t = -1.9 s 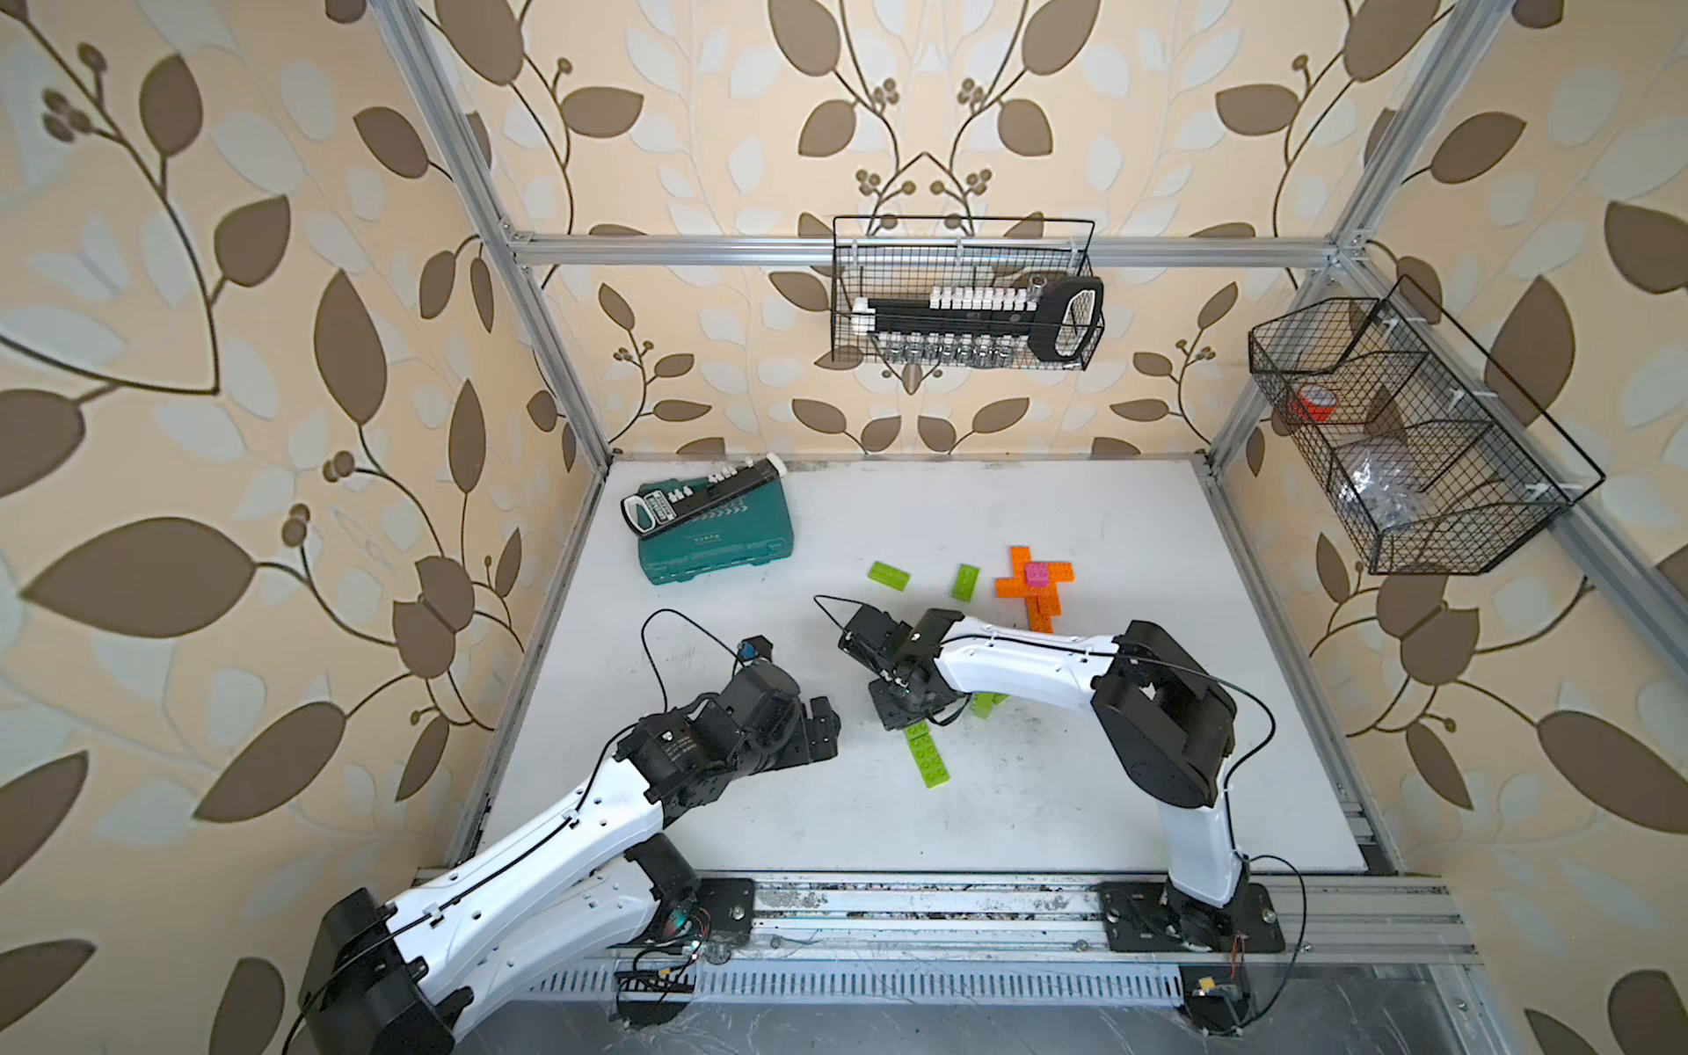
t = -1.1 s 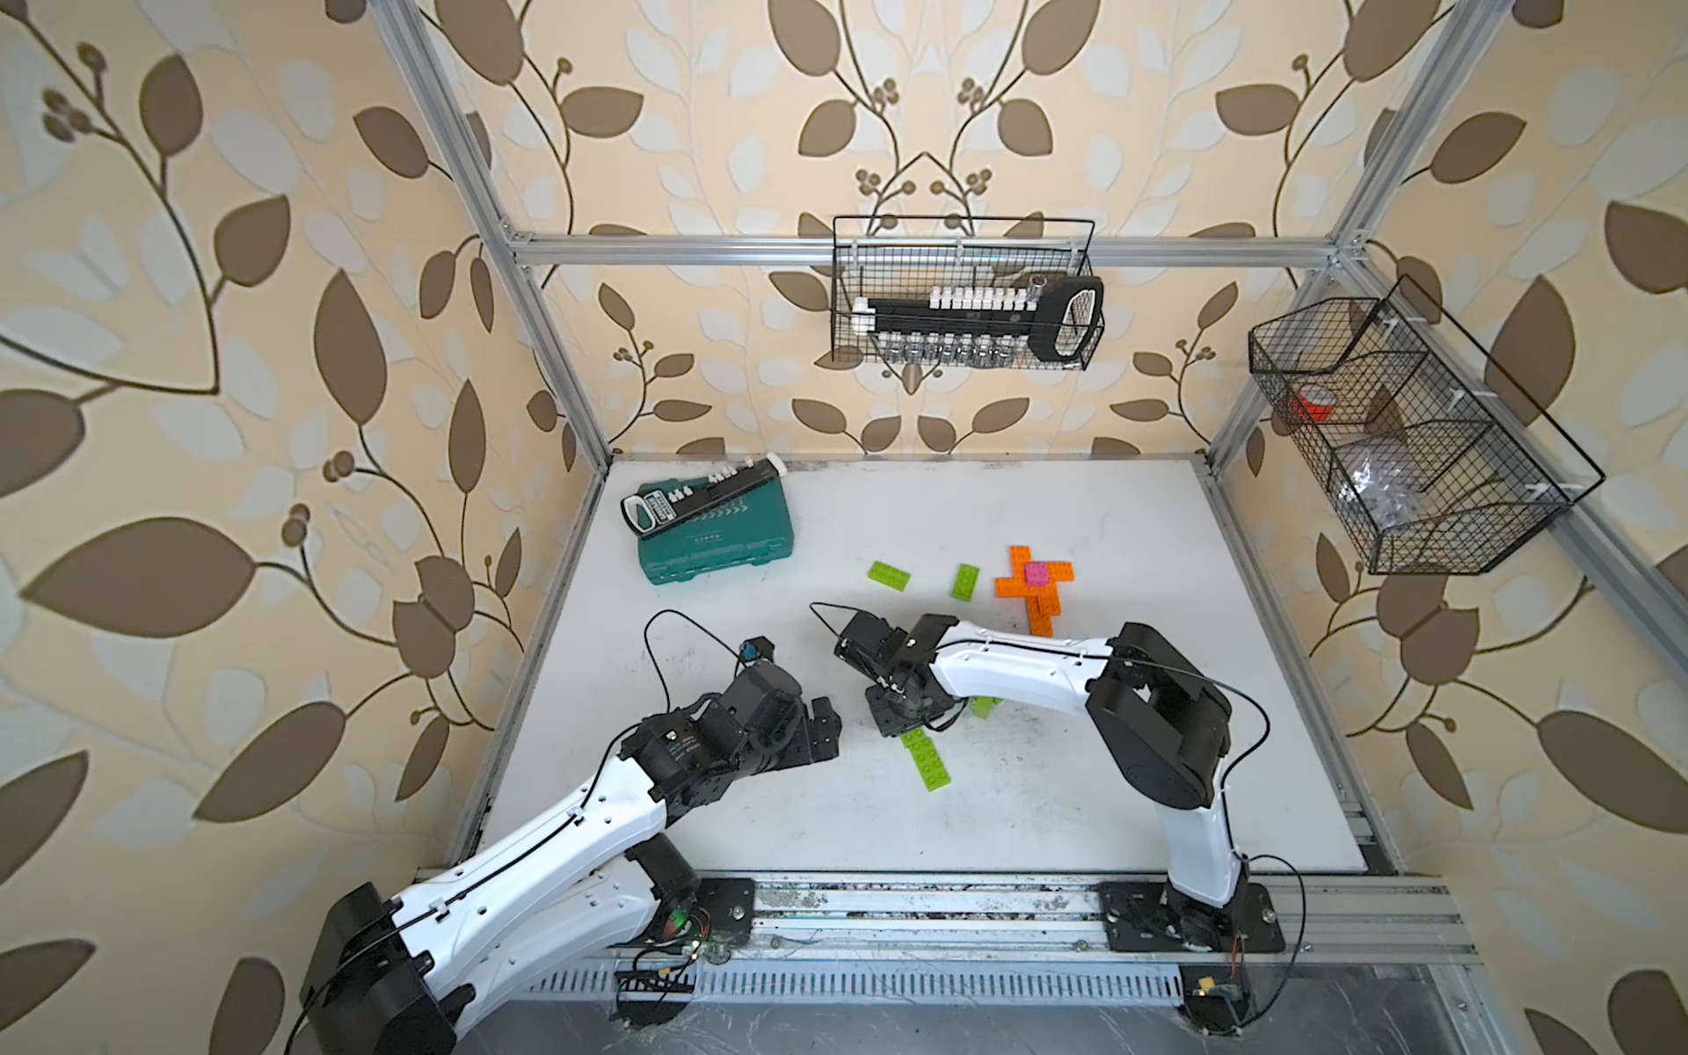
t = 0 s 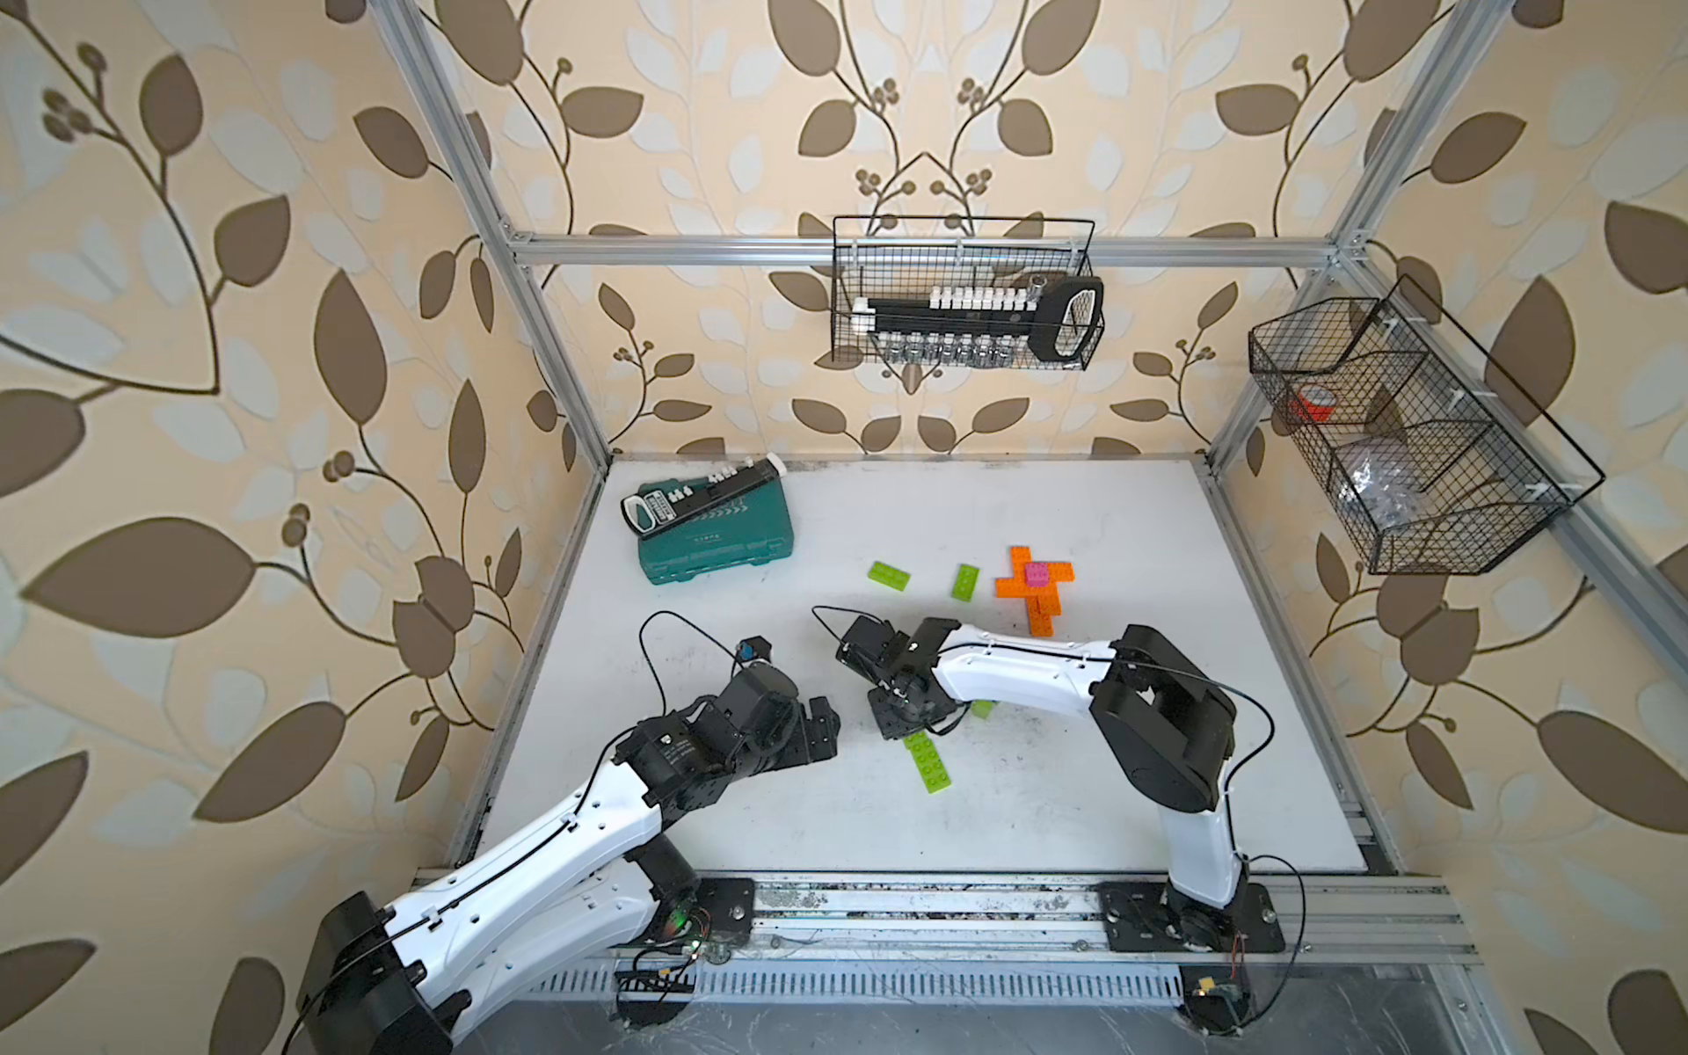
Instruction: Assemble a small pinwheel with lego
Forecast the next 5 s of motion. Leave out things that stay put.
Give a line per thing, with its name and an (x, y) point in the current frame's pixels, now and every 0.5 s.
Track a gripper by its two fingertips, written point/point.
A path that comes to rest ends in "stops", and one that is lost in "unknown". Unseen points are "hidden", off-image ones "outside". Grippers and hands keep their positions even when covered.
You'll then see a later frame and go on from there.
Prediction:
lime green rectangular lego brick: hidden hidden hidden hidden (955, 680) (955, 680) (955, 680) (955, 680) (957, 694) (947, 722) (936, 739)
robot's left gripper: (771, 736)/(836, 722) (771, 736)/(836, 723) (771, 736)/(836, 723) (755, 733)/(822, 720) (847, 688)/(901, 681) (855, 675)/(905, 664) (845, 671)/(894, 657) (844, 672)/(893, 658) (852, 705)/(905, 696) (845, 769)/(896, 754) (834, 751)/(876, 728)
robot's right gripper: (898, 722)/(917, 715) (902, 723)/(920, 716) (900, 725)/(927, 714) (903, 691)/(931, 682) (943, 679)/(959, 674) (945, 674)/(955, 670) (945, 677)/(951, 675) (947, 678)/(949, 678) (948, 692)/(949, 691) (937, 727)/(938, 726) (927, 741)/(928, 740)

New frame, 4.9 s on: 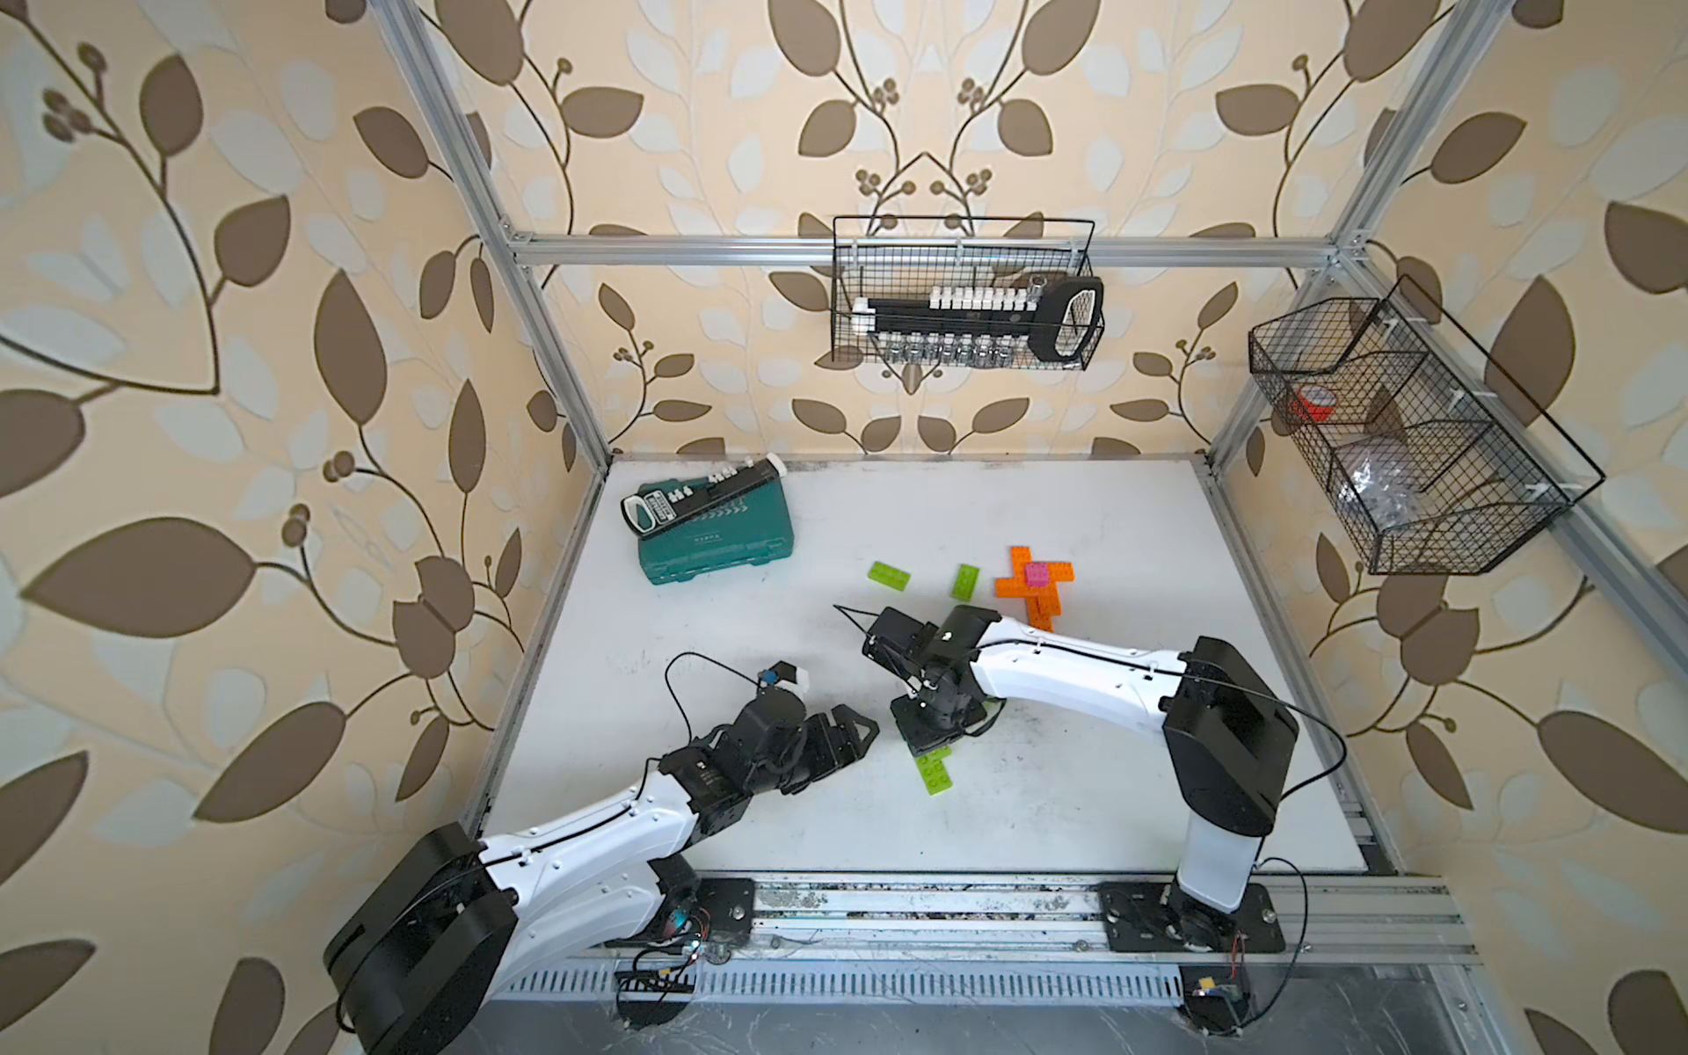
robot's right gripper: (927, 740)/(928, 740) (929, 747)/(929, 746) (929, 748)/(930, 748) (928, 744)/(929, 744) (928, 745)/(929, 745) (929, 744)/(930, 744) (935, 743)/(936, 743) (935, 744)/(936, 744) (937, 745)/(938, 744) (935, 747)/(947, 744) (947, 710)/(966, 707)

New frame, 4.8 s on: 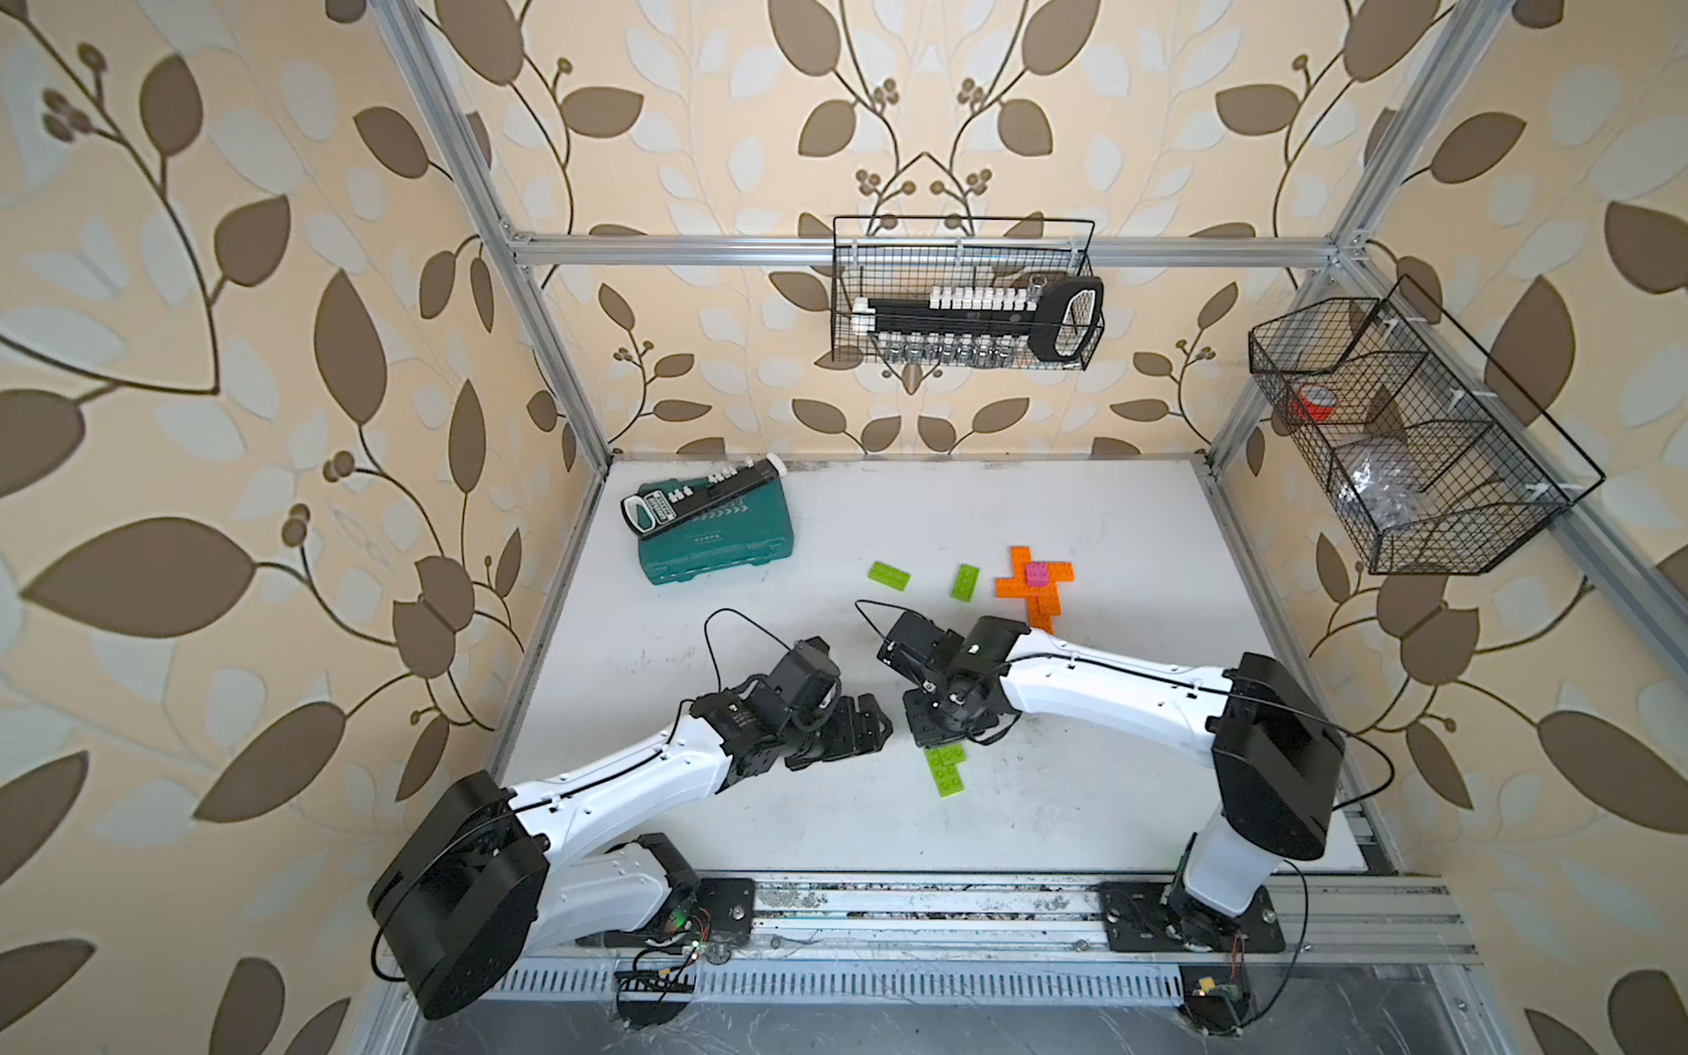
lime green rectangular lego brick: hidden hidden hidden (992, 680) (992, 681) (1001, 683) (1028, 697) (1035, 716) hidden hidden hidden
robot's left gripper: (835, 742)/(890, 729) (886, 704)/(938, 706) (915, 689)/(962, 693) (906, 684)/(954, 687) (893, 688)/(941, 690) (883, 697)/(931, 699) (904, 736)/(953, 744) (894, 743)/(946, 749) (884, 733)/(933, 729) (881, 696)/(921, 680) (903, 721)/(951, 722)
robot's right gripper: (926, 732)/(946, 727) (999, 693)/(1011, 692) (1001, 681)/(1011, 679) (1002, 685)/(1023, 680) (986, 696)/(1021, 687) (989, 681)/(1015, 676) (1023, 696)/(1040, 696) (1022, 725)/(1058, 729) (989, 720)/(1019, 724) (996, 710)/(1009, 706) (1004, 715)/(1010, 712)

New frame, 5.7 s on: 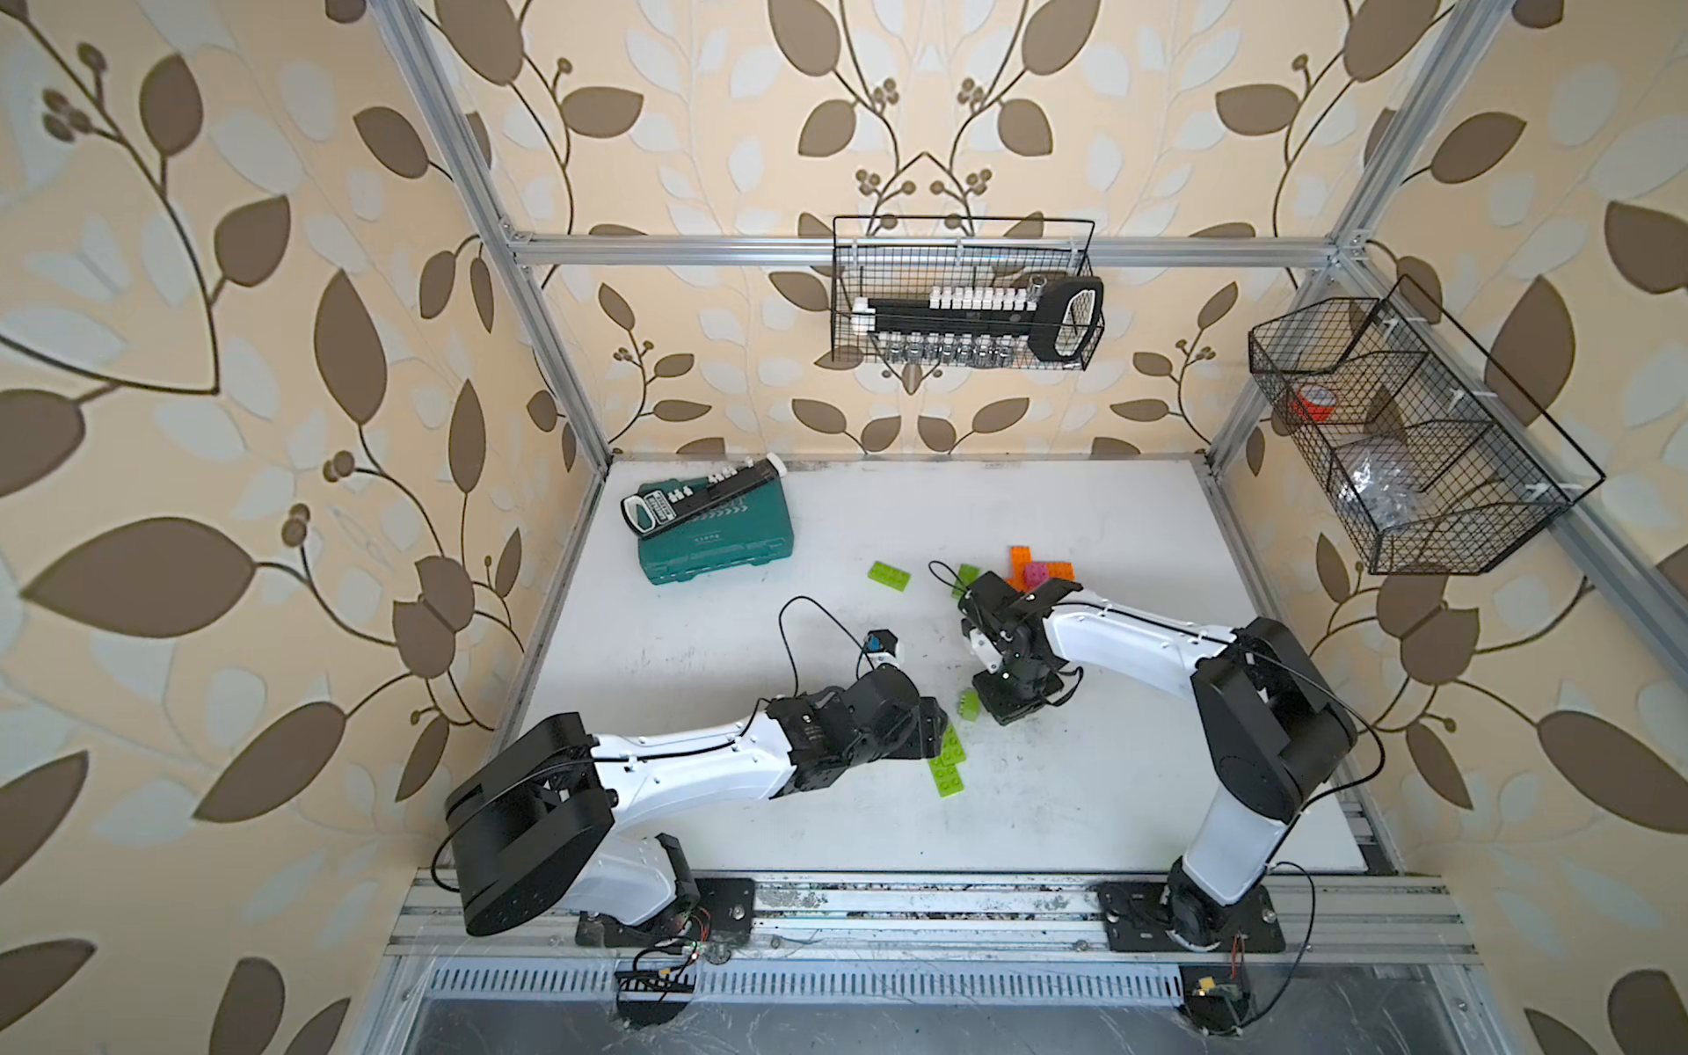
small square lime green lego brick: (968, 704) (968, 704) (968, 704) (968, 704) (968, 704) (968, 704) (969, 707) (981, 727) (989, 741) stops
robot's left gripper: (895, 719)/(944, 719) (894, 721)/(943, 720) (893, 721)/(942, 721) (893, 721)/(942, 721) (893, 721)/(941, 721) (880, 713)/(928, 710) (820, 705)/(863, 688) (829, 709)/(868, 691) (830, 713)/(870, 695) (848, 726)/(895, 718) (847, 727)/(895, 718)
robot's right gripper: (1002, 718)/(1007, 715) (1002, 717)/(1007, 714) (1001, 712)/(1006, 710) (1004, 719)/(1008, 717) (1007, 718)/(1009, 717) (1013, 709)/(1015, 709) (940, 687)/(941, 686) (930, 704)/(931, 703) stops

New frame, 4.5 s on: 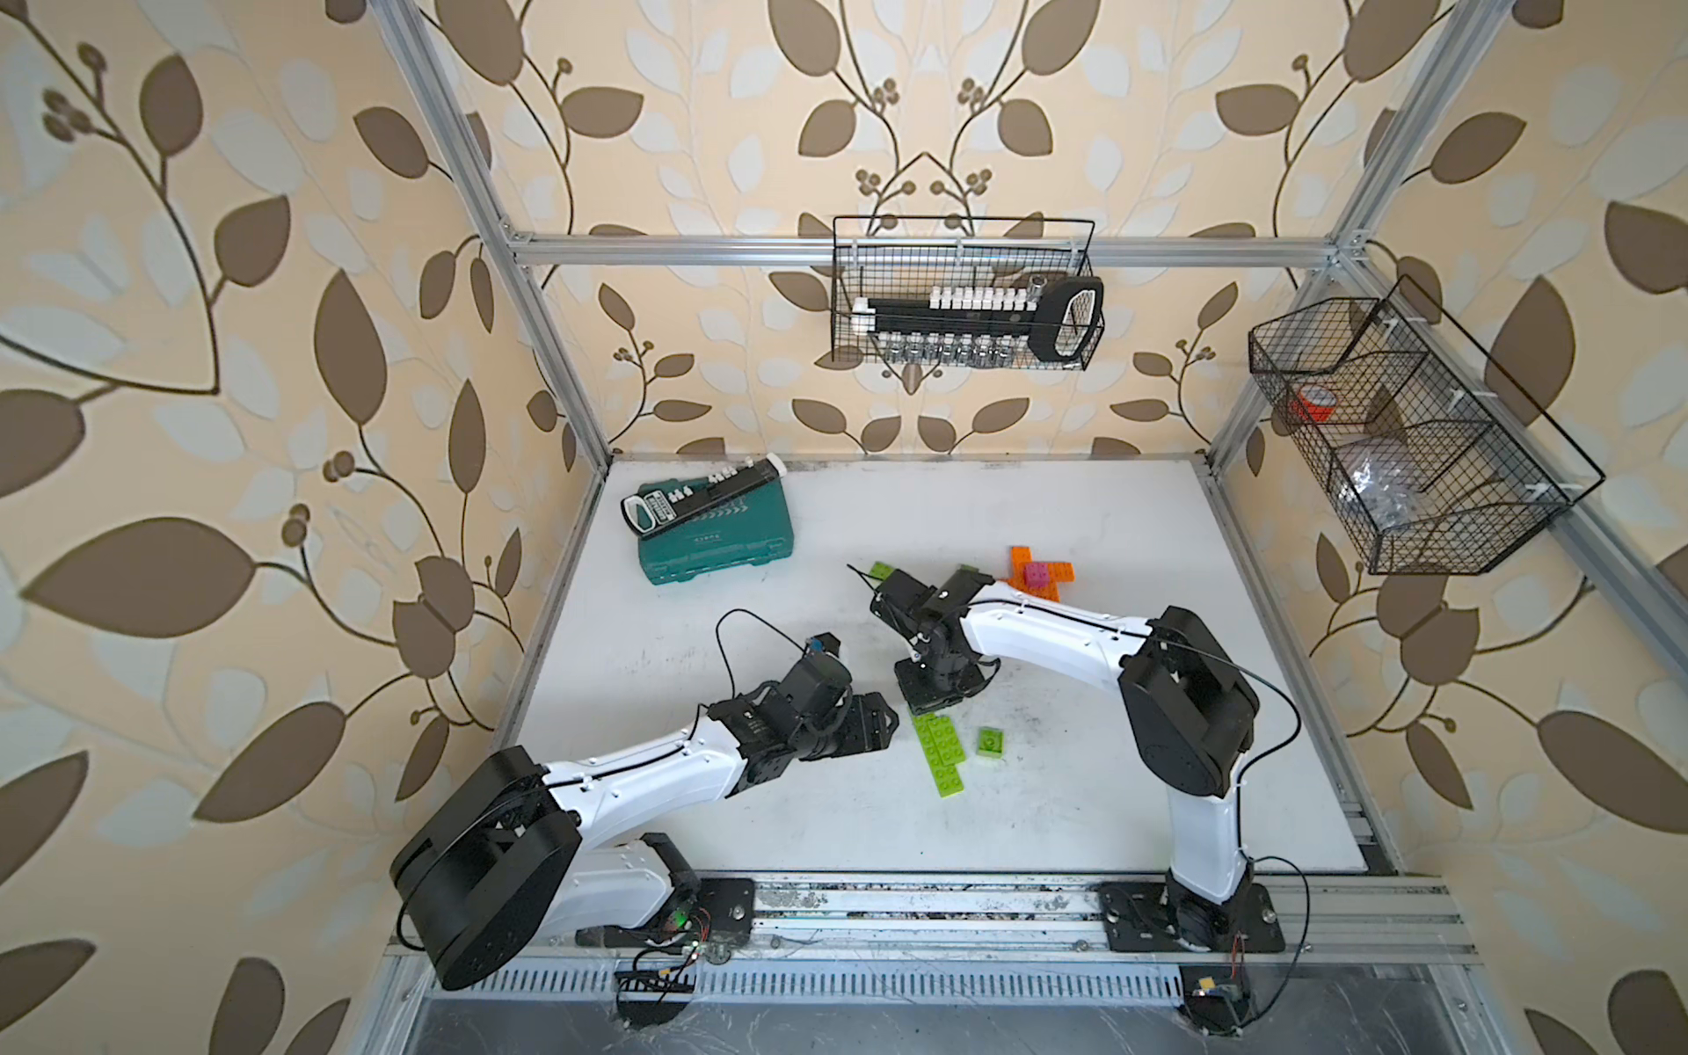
robot's left gripper: (848, 728)/(895, 719) (847, 727)/(895, 718) (847, 726)/(895, 718) (844, 725)/(892, 716) (845, 723)/(893, 715) (847, 720)/(897, 712) (831, 720)/(885, 710) (830, 657)/(881, 643) (859, 603)/(907, 592) (864, 585)/(912, 580) (864, 588)/(912, 583)
robot's right gripper: (929, 706)/(931, 706) (932, 712)/(934, 711) (932, 713)/(935, 712) (930, 721)/(931, 721) (947, 710)/(948, 710) (946, 709)/(954, 707) (940, 708)/(955, 705) (944, 627)/(970, 620) (961, 568)/(991, 568) (952, 572)/(981, 574) (954, 579)/(973, 581)

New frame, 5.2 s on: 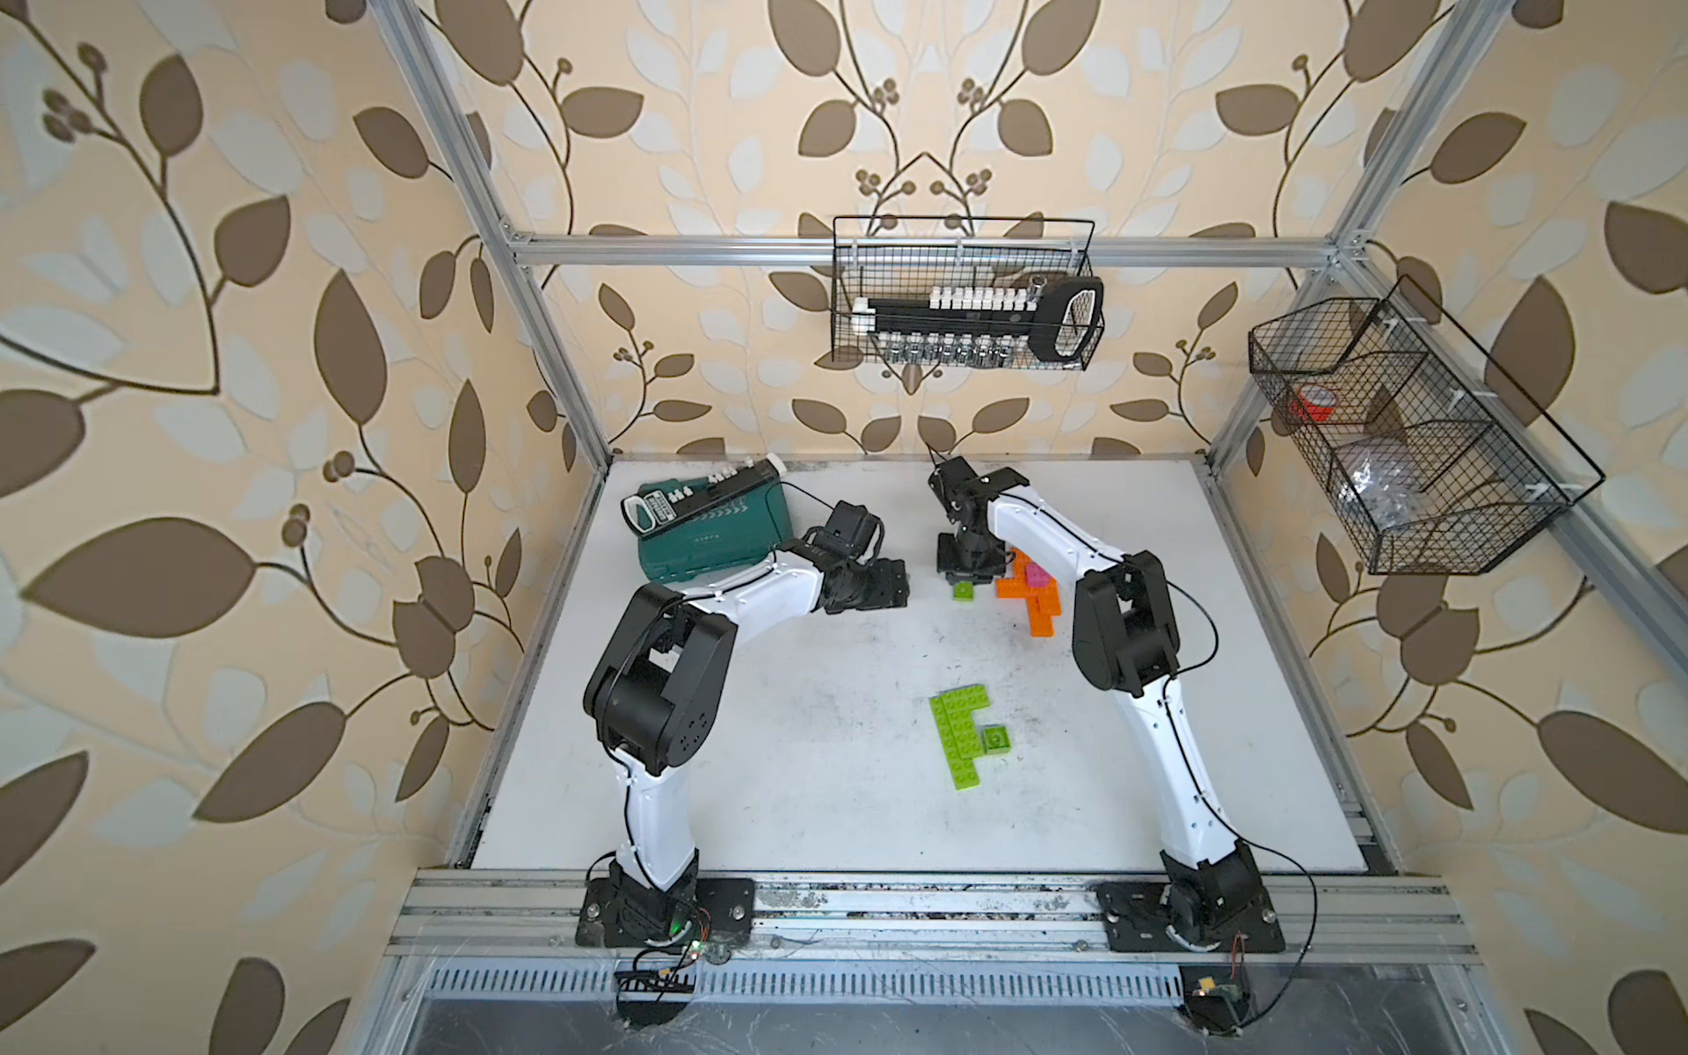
lime green rectangular lego brick: (965, 583) (936, 639) (888, 673) (873, 675) (873, 675) (873, 675) (873, 675) (877, 662) (896, 599) (915, 535) (933, 538)
robot's left gripper: (861, 597)/(909, 591) (813, 663)/(864, 651) (783, 697)/(838, 682) (791, 690)/(848, 676) (842, 676)/(892, 673) (853, 679)/(889, 677) (858, 688)/(886, 688) (861, 689)/(883, 689) (864, 624)/(883, 616) (918, 569)/(928, 563) (936, 575)/(943, 571)
robot's right gripper: (955, 581)/(970, 582) (926, 640)/(941, 639) (869, 669)/(896, 668) (896, 649)/(924, 654) (1008, 609)/(1035, 620) (1021, 616)/(1047, 628) (1019, 617)/(1046, 629) (1022, 612)/(1048, 623) (999, 580)/(1023, 598) (952, 548)/(956, 559) (933, 550)/(931, 559)

